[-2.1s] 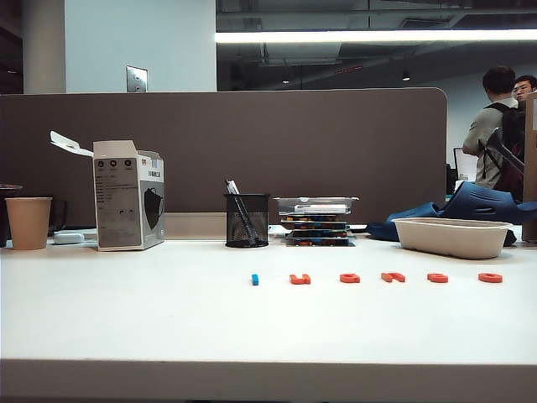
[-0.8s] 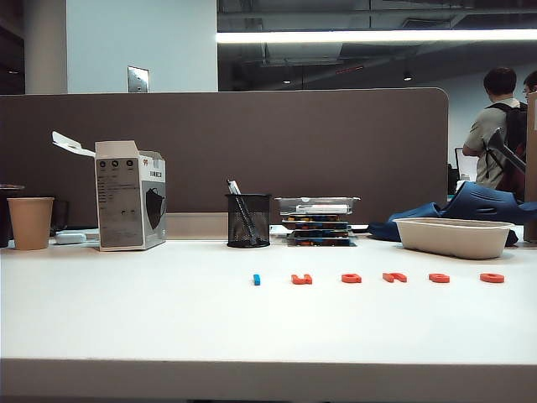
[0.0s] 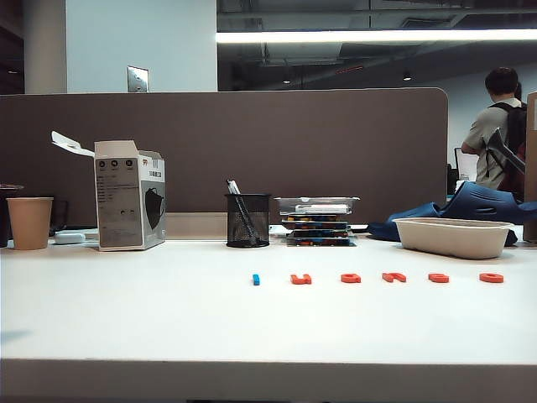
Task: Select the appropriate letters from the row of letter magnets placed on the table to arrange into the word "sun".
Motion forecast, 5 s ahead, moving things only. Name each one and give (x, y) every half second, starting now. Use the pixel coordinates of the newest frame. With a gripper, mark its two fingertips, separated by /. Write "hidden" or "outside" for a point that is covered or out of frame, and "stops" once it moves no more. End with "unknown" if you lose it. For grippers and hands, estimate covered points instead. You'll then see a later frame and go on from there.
robot's right gripper: outside outside outside outside (529, 22)/outside (441, 155)/(469, 159) (418, 258)/(446, 259) (423, 275)/(452, 276) (420, 279)/(447, 279) (426, 278)/(445, 278) (427, 278)/(443, 278)

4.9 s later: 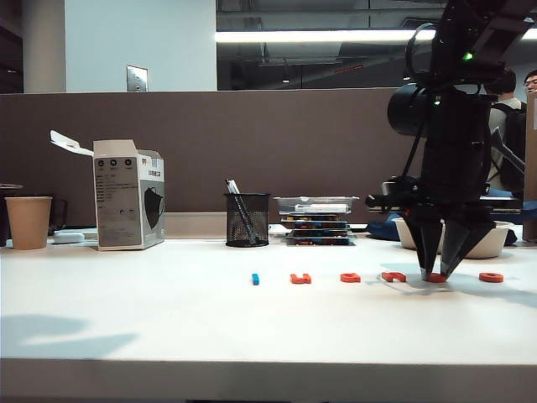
red letter s magnet: (435, 278) (438, 253) (427, 210) (344, 245) (320, 306) (317, 307) (322, 307) stops
robot's right gripper: (428, 278)/(442, 278) (430, 278)/(445, 278) (422, 211)/(438, 212) (334, 243)/(352, 245) (310, 308)/(329, 308) (307, 309)/(333, 310) (304, 303)/(352, 301) (274, 226)/(314, 228) (277, 248)/(315, 252) (278, 274)/(316, 276) (274, 274)/(311, 276)

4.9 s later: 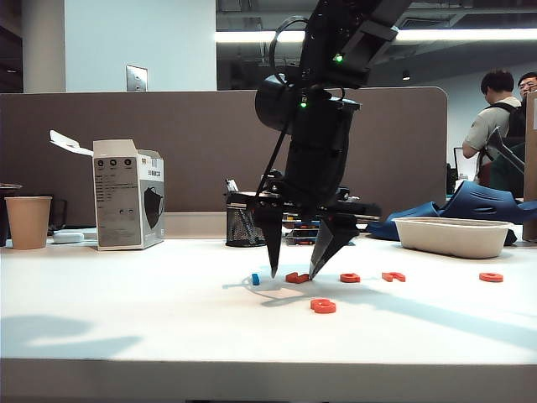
red letter u magnet: (297, 278) (291, 279) (289, 279) (290, 279) (292, 279) (292, 279) (292, 276) (300, 247) (331, 163) (378, 187) (404, 283)
robot's right gripper: (274, 273)/(311, 276) (258, 270)/(294, 275) (266, 274)/(302, 277) (278, 279)/(304, 280) (282, 280)/(300, 281) (281, 280)/(299, 280) (283, 277)/(301, 278) (285, 258)/(303, 258) (315, 160)/(333, 160) (373, 173)/(393, 173) (391, 283)/(414, 284)

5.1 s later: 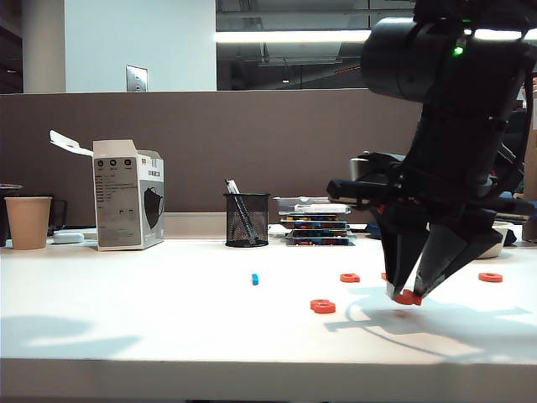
red letter u magnet: (407, 297) (391, 290) (391, 298) (391, 306) stops
robot's right gripper: (393, 291)/(416, 292) (378, 284)/(400, 286) (377, 285)/(399, 287) (376, 288)/(408, 291) (354, 219)/(386, 222) (375, 260)/(408, 260) (383, 276)/(416, 275) (375, 276)/(407, 276) (381, 276)/(402, 276) stops

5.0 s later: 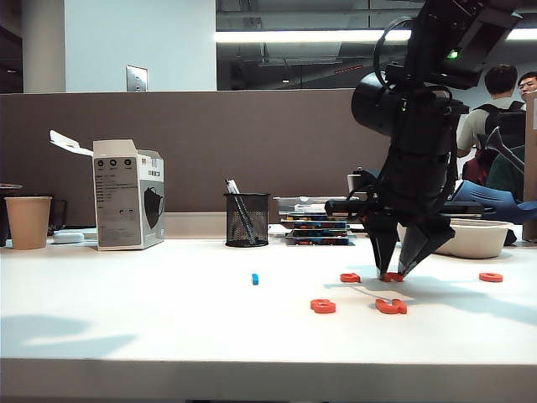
red letter n magnet: (391, 277) (387, 188) (440, 148) (465, 272) (452, 305) stops
robot's right gripper: (381, 276)/(399, 276) (374, 189)/(391, 190) (456, 147)/(478, 148) (450, 267)/(474, 271) (439, 300)/(462, 303) (432, 299)/(471, 305) (387, 202)/(420, 208) (429, 77)/(430, 77) outside outside outside

